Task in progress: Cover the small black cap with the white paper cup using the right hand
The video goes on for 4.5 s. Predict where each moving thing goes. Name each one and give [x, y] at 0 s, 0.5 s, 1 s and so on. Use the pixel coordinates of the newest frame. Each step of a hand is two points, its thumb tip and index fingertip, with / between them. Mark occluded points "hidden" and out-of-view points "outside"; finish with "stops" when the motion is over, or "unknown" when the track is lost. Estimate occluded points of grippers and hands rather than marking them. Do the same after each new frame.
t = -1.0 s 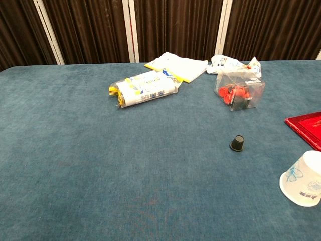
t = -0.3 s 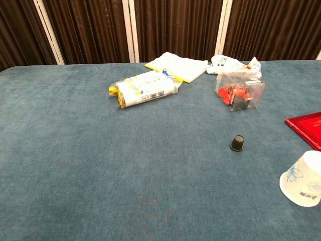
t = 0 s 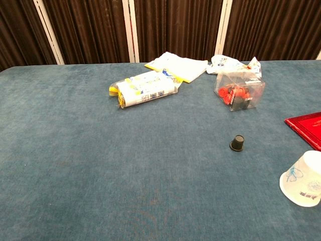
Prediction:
white paper cup: [304, 178] [304, 178] [304, 178] [308, 183] [287, 148] [260, 132] [248, 128] [241, 130] stops
right black and white robot hand: outside [320, 176]/[305, 133] [320, 186]/[294, 140] [320, 187]/[303, 161] [304, 150]/[282, 129] [276, 134]/[256, 114] [262, 130]/[245, 110] [264, 130]/[239, 93] [305, 132]/[270, 90] outside

